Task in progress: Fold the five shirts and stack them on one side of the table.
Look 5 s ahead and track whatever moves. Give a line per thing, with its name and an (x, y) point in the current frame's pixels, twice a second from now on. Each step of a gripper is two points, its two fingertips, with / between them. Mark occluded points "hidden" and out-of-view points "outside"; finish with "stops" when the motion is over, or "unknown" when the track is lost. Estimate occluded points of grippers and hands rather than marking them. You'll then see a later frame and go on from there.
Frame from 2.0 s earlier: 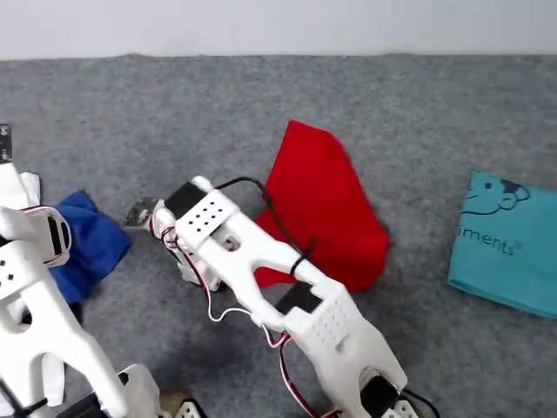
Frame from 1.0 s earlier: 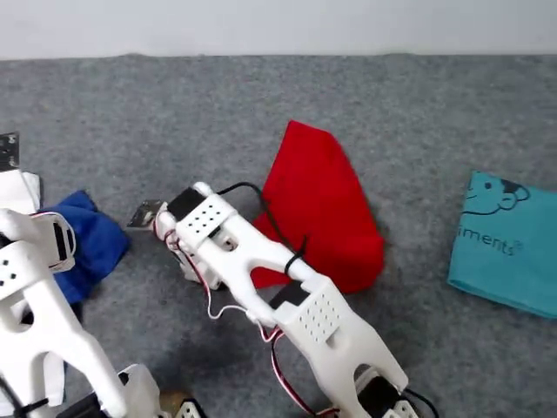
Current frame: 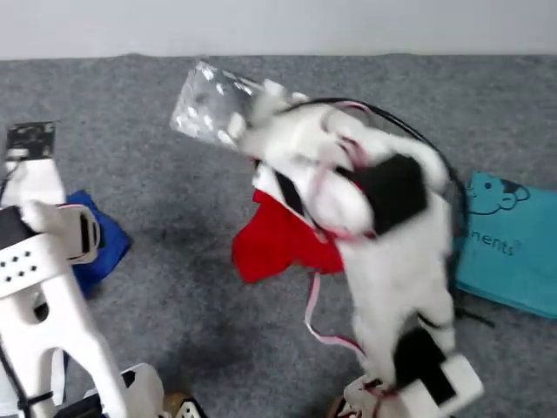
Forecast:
red shirt: (306, 222) (326, 220) (334, 235) (335, 239) (335, 239) (335, 239) (335, 238) (328, 198) (299, 154) (291, 163) (305, 198)
left gripper: (71, 253)/(87, 251) (140, 231)/(160, 232) (213, 250)/(232, 262) (249, 259)/(267, 275) (273, 262)/(288, 277) (282, 259)/(289, 265) (255, 218)/(263, 224) (197, 129)/(208, 132) (97, 54)/(115, 55) (43, 59)/(65, 60) (28, 95)/(52, 99)
right gripper: (283, 174)/(293, 167) (378, 143)/(389, 132) (418, 183)/(428, 176) (424, 197)/(433, 191) (424, 199)/(433, 192) (424, 199)/(433, 192) (439, 194)/(448, 187) (465, 142)/(477, 134) (510, 57)/(527, 47) (535, 47)/(552, 37) (541, 89)/(554, 78)

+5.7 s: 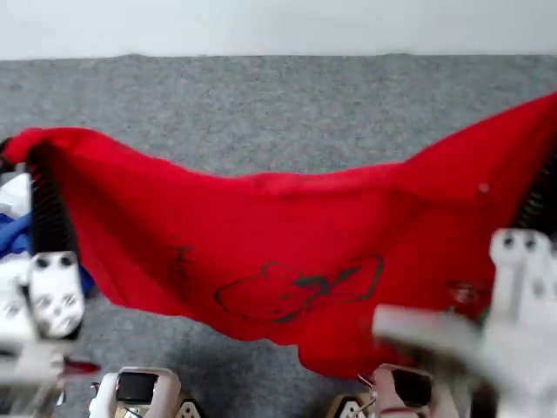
red shirt: (324, 246) (298, 223) (284, 207) (279, 197) (274, 186) (274, 211) (274, 222) stops
left gripper: (7, 146)/(33, 153) (105, 116)/(121, 122) (141, 102)/(153, 107) (136, 98)/(146, 103) (131, 94)/(139, 98) (132, 150)/(140, 154) (129, 190)/(138, 193) (122, 220)/(134, 222) (119, 210)/(133, 211) (116, 191)/(133, 191) (114, 179)/(131, 179)
right gripper: (550, 148)/(555, 136) (459, 85)/(470, 75) (411, 58)/(423, 50) (392, 57)/(403, 49) (372, 56)/(383, 49) (378, 150)/(387, 145) (383, 204)/(392, 201) (387, 233)/(398, 231) (376, 257)/(388, 253) (361, 280)/(376, 273) (347, 292)/(363, 283)

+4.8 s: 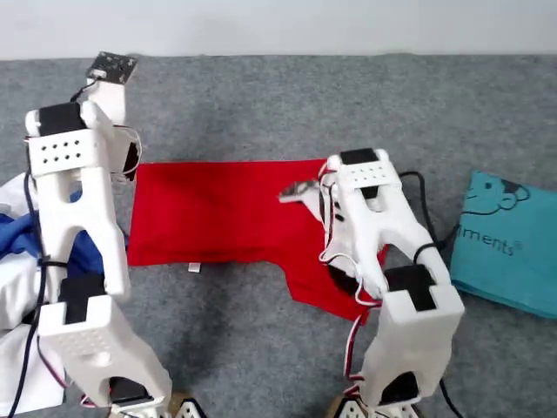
left gripper: (115, 179)/(132, 179) (113, 178)/(130, 178) (111, 177)/(128, 177) (110, 177)/(127, 177) (110, 177)/(127, 177) (128, 173)/(146, 173) (196, 175)/(213, 179) (262, 202)/(279, 210) (284, 233)/(301, 244) (296, 264)/(312, 279) (311, 293)/(323, 309)
right gripper: (352, 294)/(368, 285) (340, 290)/(355, 281) (327, 285)/(343, 277) (314, 280)/(328, 273) (297, 276)/(311, 269) (309, 246)/(323, 240) (377, 229)/(391, 226) (443, 240)/(457, 242) (452, 244)/(466, 247) (448, 245)/(462, 248) (444, 249)/(458, 252)

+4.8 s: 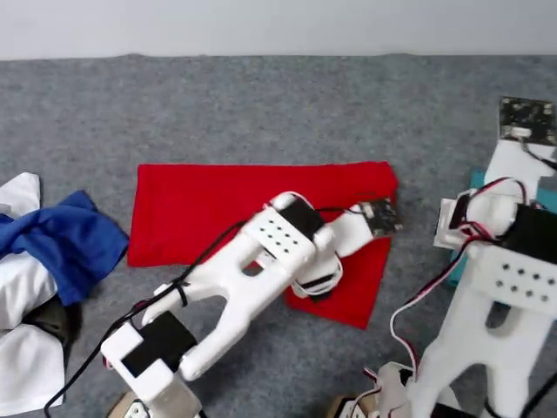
red shirt: (274, 229) (274, 229) (271, 225) (267, 220) (264, 214) (263, 213) stops
left gripper: (303, 283)/(319, 300) (322, 308)/(327, 324) (322, 297)/(325, 310) (316, 276)/(321, 285) (311, 255)/(317, 260) (300, 235)/(308, 241) (289, 214)/(299, 221) (278, 193)/(291, 202) (282, 219)/(298, 232) (273, 208)/(288, 220) (284, 192)/(297, 202)

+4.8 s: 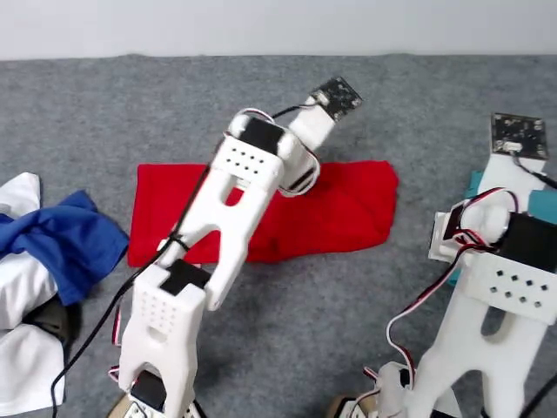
red shirt: (260, 212) (259, 211) (259, 211) (259, 211) (259, 211) (259, 211) (255, 210) (241, 205) (241, 199) (269, 199) (296, 199)
left gripper: (278, 189)/(292, 199) (293, 195)/(306, 206) (292, 186)/(307, 195) (196, 180)/(221, 183) (131, 197)/(169, 198) (124, 213)/(163, 214) (141, 215)/(158, 216) (130, 198)/(138, 197) (150, 169)/(160, 169) (228, 177)/(237, 179) (302, 194)/(310, 198)

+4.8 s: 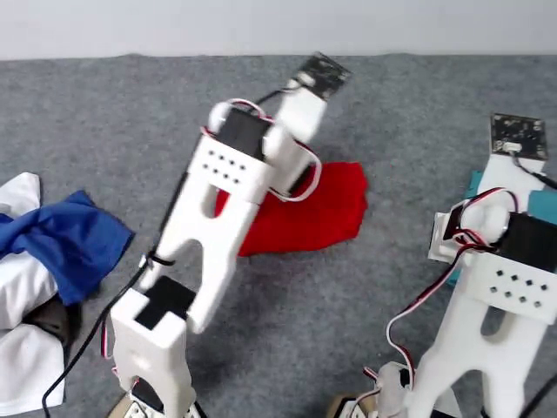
red shirt: (290, 200) (306, 197) (305, 200) (307, 202) (307, 203) (307, 206) (307, 209) (305, 210) (303, 211) (303, 211) (304, 206)
left gripper: (281, 188)/(290, 192) (332, 202)/(340, 206) (339, 206)/(348, 212) (286, 180)/(300, 187) (271, 190)/(284, 197) (270, 215)/(281, 221) (261, 231)/(272, 237) (217, 211)/(229, 215) (172, 191)/(187, 193) (94, 192)/(109, 192) (78, 195)/(93, 195)
right gripper: (442, 255)/(456, 259) (442, 255)/(456, 259) (442, 255)/(456, 259) (442, 255)/(456, 259) (442, 255)/(456, 259) (433, 254)/(447, 257) (420, 251)/(434, 253) (400, 238)/(417, 238) (380, 225)/(399, 223) (357, 210)/(387, 206) (348, 193)/(365, 190)

